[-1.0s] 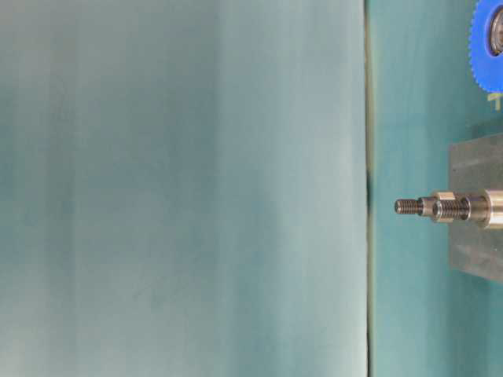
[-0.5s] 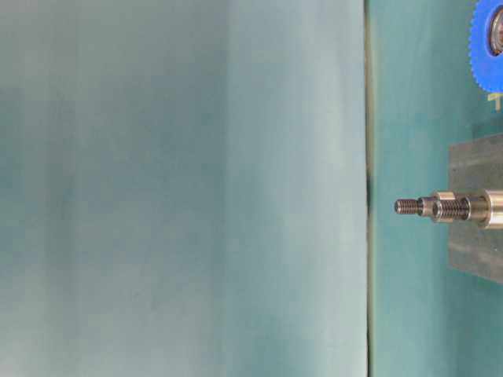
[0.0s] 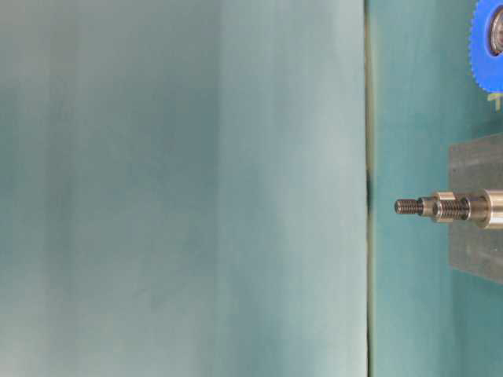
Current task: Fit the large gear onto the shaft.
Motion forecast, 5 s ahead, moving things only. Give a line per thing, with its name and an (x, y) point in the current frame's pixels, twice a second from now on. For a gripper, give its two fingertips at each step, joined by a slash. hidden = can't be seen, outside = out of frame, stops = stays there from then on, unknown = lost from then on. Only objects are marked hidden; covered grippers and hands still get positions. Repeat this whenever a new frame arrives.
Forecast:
large blue gear: (501, 32) (501, 32) (501, 32) (501, 32) (501, 31) (500, 31) (441, 112) (383, 192) (391, 200) (400, 205) (400, 205)
right gripper: outside outside (482, 41)/(470, 31) (489, 37)/(480, 26) (495, 32)/(489, 21) (501, 29)/(498, 16) (436, 110)/(432, 96) (371, 191)/(367, 175) (380, 199)/(376, 181) (389, 203)/(384, 186) (390, 204)/(384, 187)
left gripper: outside (403, 369)/(391, 357) (411, 372)/(398, 360) (412, 372)/(399, 360) (413, 373)/(400, 360) (413, 373)/(401, 360) (407, 369)/(394, 357) (401, 365)/(388, 353) (392, 364)/(379, 353) stops

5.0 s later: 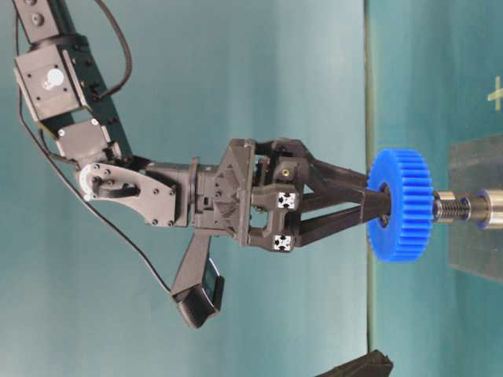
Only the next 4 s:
large blue gear: (400, 205) (400, 206) (420, 207) stops
right gripper: (390, 204)/(384, 187) (390, 205)/(384, 188) (389, 212)/(378, 192) (411, 212)/(398, 195) (372, 192)/(362, 175) (271, 93)/(271, 86) (271, 38)/(273, 33) outside outside

